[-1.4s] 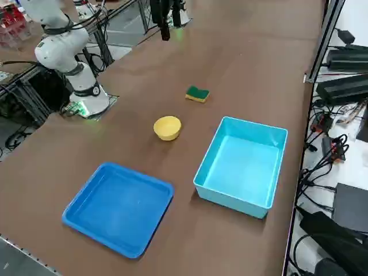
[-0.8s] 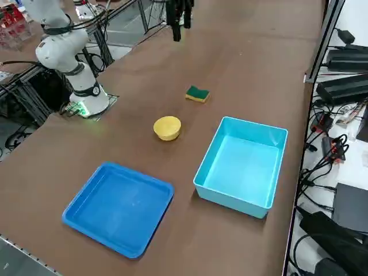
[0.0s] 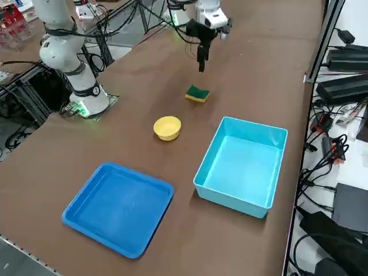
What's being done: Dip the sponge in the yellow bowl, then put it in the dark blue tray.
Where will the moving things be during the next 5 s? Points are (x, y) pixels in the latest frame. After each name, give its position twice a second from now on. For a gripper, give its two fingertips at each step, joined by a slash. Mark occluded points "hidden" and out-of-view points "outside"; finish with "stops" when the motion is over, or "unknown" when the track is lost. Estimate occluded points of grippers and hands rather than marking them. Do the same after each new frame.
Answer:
green and yellow sponge: (197, 94) (197, 94) (197, 94) (197, 94) (197, 94) (197, 94) (195, 95) (186, 100) (177, 104) (169, 109) (163, 117)
gripper: (202, 72)/(206, 61) (199, 87)/(203, 76) (198, 95)/(202, 85) (196, 98)/(200, 88) (195, 100)/(200, 91) (195, 101)/(199, 93) (195, 100)/(199, 94) (189, 99)/(193, 92) (173, 109)/(177, 101) (165, 116)/(170, 108) (159, 123)/(165, 114)

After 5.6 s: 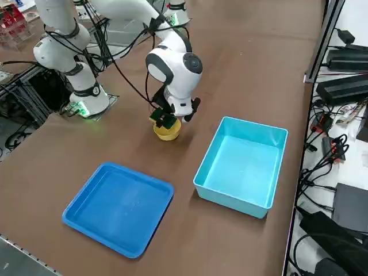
green and yellow sponge: (163, 120) (164, 121) (165, 123) (166, 124) (166, 125) (166, 126) (166, 126) (168, 124) (168, 116) (163, 115) (142, 140)
gripper: (159, 126)/(164, 117) (160, 127)/(165, 119) (161, 130)/(166, 121) (162, 131)/(167, 122) (161, 131)/(167, 123) (162, 133)/(167, 125) (162, 134)/(167, 125) (163, 132)/(168, 123) (164, 123)/(169, 114) (164, 116)/(170, 107) (148, 128)/(155, 118)

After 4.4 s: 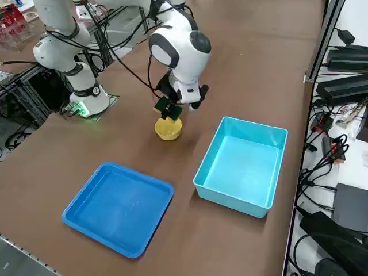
green and yellow sponge: (168, 109) (147, 134) (126, 159) (106, 184) (109, 197) (111, 203) stops
gripper: (164, 117)/(170, 108) (155, 122)/(162, 113) (125, 153)/(133, 142) (103, 192)/(112, 179) (105, 206)/(114, 194) (104, 213)/(117, 194) (102, 213)/(116, 192) (115, 178)/(130, 156) (142, 103)/(154, 82) (166, 59)/(178, 42) (175, 40)/(186, 25)

